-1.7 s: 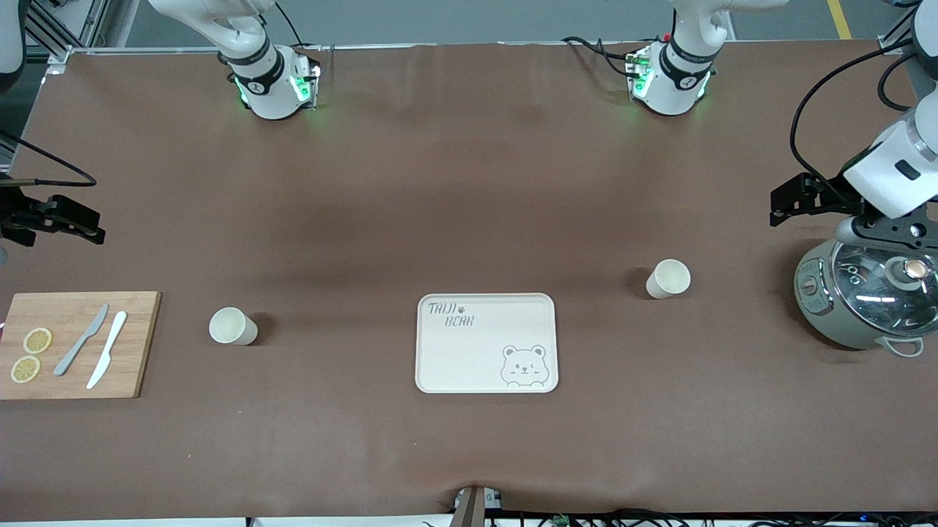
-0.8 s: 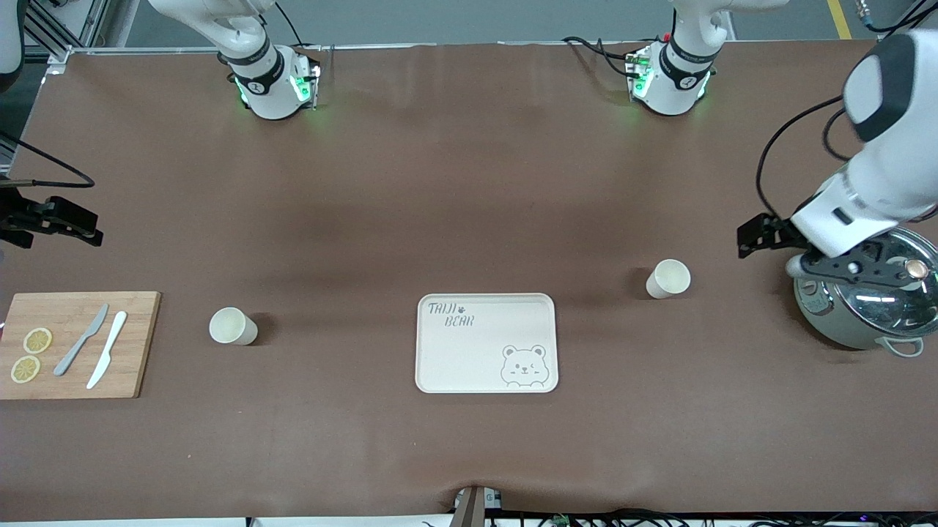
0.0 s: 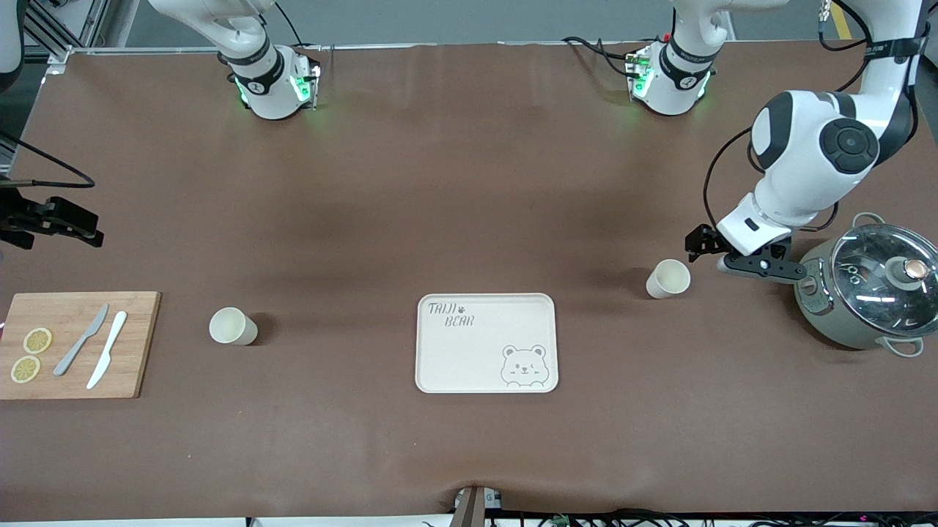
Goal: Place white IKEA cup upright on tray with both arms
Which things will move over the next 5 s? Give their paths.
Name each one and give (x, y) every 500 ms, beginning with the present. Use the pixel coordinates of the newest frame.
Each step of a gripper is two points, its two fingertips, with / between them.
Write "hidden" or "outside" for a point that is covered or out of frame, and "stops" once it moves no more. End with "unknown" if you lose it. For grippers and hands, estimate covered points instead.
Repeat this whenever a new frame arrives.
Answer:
white cup: (668, 278) (668, 278) (668, 278) (668, 278) (668, 278) (667, 278) (667, 275) (667, 273) (668, 287) (636, 301) (589, 311)
robot's left gripper: (691, 259)/(737, 267) (683, 266)/(727, 273) (677, 277)/(718, 284) (676, 280)/(717, 286) (670, 278)/(710, 284) (665, 275)/(703, 280) (668, 277)/(688, 280) (677, 280)/(679, 280) (684, 295)/(686, 296) (648, 305)/(650, 306) (593, 318)/(595, 318)
robot's right gripper: (35, 244)/(99, 241) (35, 244)/(99, 241) (35, 244)/(99, 241) (47, 248)/(110, 243) (116, 281)/(173, 269) (120, 295)/(177, 282) (153, 341)/(203, 319) (132, 359)/(176, 333) (161, 362)/(201, 336) (175, 360)/(213, 336) (187, 361)/(224, 336)

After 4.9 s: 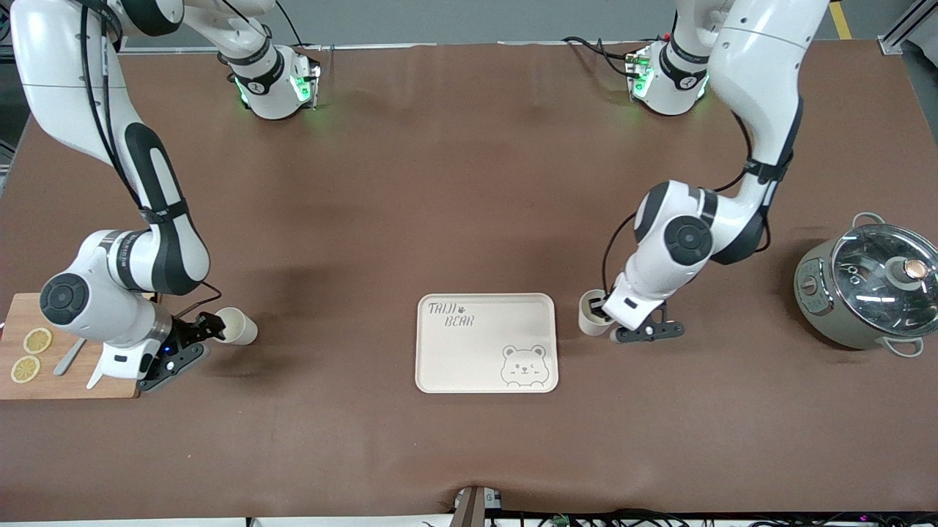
white cup: (595, 312) (574, 310) (554, 308) (539, 307) (535, 307) stops
white cup: (234, 326) (234, 326) (234, 326) (234, 328) (234, 331) (234, 335) (235, 336) (237, 336) (239, 335) (245, 334) (303, 326)
robot's left gripper: (605, 317)/(607, 317) (570, 317)/(572, 316) (561, 315)/(563, 314) (547, 309)/(548, 309) (540, 310)/(542, 310) (539, 309)/(540, 308) (538, 310)/(540, 309) (522, 310)/(544, 305) (517, 313)/(555, 303) (527, 303)/(566, 293) (571, 316)/(612, 302)
robot's right gripper: (183, 362)/(220, 337) (190, 359)/(227, 334) (192, 360)/(228, 335) (194, 360)/(230, 336) (197, 360)/(230, 337) (207, 355)/(226, 343) (215, 352)/(223, 347) (221, 349)/(223, 347) (222, 348)/(224, 346) (229, 344)/(231, 343) (286, 331)/(288, 331)

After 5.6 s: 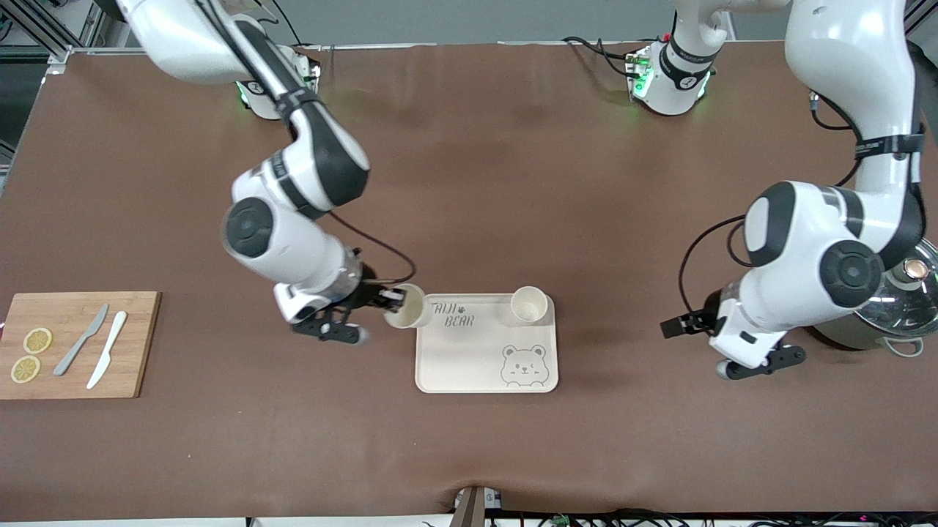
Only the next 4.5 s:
white cup: (409, 306) (432, 313) (455, 321) (465, 325) stops
robot's left gripper: (665, 331)/(709, 320) (718, 337)/(763, 329) (756, 334)/(804, 329) (765, 281)/(822, 282) (769, 227)/(831, 231) (761, 223)/(823, 228) (768, 225)/(830, 228) (765, 228)/(826, 231) (757, 242)/(818, 247) (753, 243)/(815, 248)
robot's right gripper: (392, 306)/(394, 307) (435, 315)/(438, 315) (442, 326)/(445, 327) (450, 326)/(452, 326) (450, 327)/(453, 328) (433, 328)/(464, 333) (400, 323)/(445, 329) (314, 251)/(369, 256) (173, 177)/(235, 176) (61, 173)/(123, 173)

